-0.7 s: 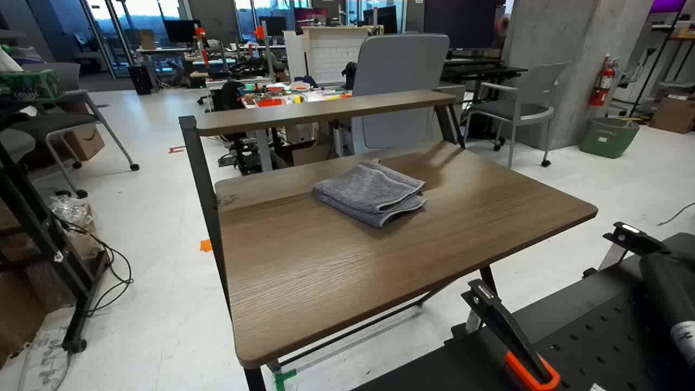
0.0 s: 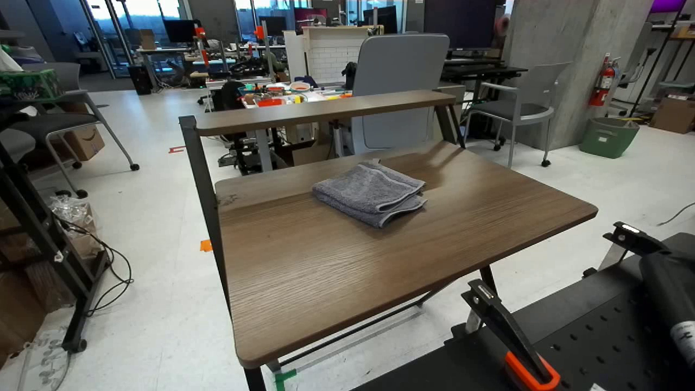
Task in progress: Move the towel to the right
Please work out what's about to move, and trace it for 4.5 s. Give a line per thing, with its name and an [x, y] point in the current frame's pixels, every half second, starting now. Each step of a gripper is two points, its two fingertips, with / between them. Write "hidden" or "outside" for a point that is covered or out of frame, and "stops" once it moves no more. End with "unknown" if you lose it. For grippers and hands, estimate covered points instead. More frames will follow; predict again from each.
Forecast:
folded gray towel: [369, 192] [369, 192] [369, 192] [369, 192] [369, 192] [369, 192] [369, 192] [381, 189] [407, 183] [420, 180]
gripper: outside outside outside outside [499, 94]/[448, 90] [428, 140]/[383, 140] [385, 160]/[342, 164] [373, 184]/[333, 190] [396, 182]/[357, 188] [449, 176]/[410, 180]

